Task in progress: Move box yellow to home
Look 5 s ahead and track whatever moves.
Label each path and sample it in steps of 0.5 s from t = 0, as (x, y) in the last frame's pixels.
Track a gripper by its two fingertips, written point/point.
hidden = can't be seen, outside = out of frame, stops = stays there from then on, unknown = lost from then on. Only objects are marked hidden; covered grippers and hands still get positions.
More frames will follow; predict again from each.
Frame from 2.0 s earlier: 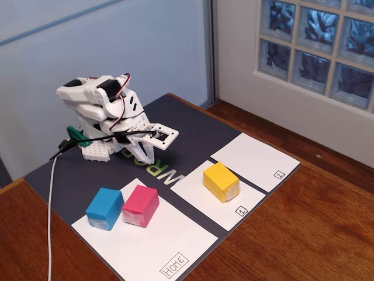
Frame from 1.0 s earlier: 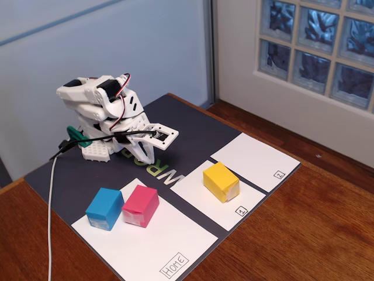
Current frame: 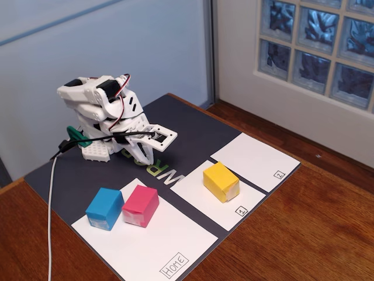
gripper: (146, 164)/(146, 164) (151, 163)/(151, 163) (174, 142)/(174, 142) (198, 123)/(197, 123) (211, 138)/(211, 139) (222, 146)/(215, 151) (231, 156)/(209, 172) (232, 165)/(210, 182) (231, 174)/(209, 190) (230, 181)/(212, 194) (231, 183)/(218, 192)

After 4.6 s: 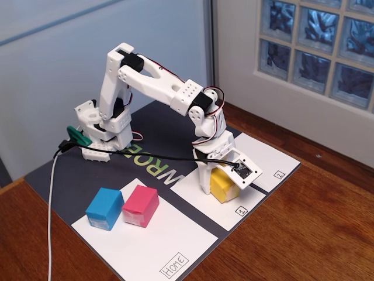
yellow box: (221, 182) (221, 176) (220, 171) (219, 165) (172, 202) (140, 235) (128, 252) (136, 254) stops
gripper: (230, 182)/(216, 191) (231, 182)/(218, 192) (240, 165)/(230, 177) (229, 169)/(214, 180) (189, 206)/(171, 211) (155, 242)/(137, 242) (145, 258)/(128, 256) (156, 259)/(138, 259) (157, 258)/(130, 261) (155, 253)/(127, 257) (153, 216)/(130, 223)

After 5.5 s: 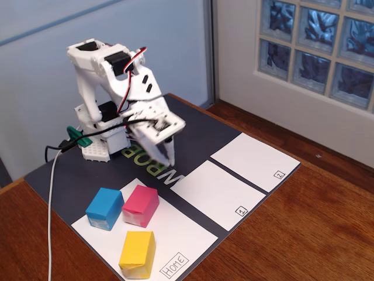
gripper: (172, 166)/(172, 166) (178, 140)/(178, 140) (162, 146)/(162, 147) (149, 163)/(149, 163) (148, 169)/(148, 169) (144, 166)/(144, 166) stops

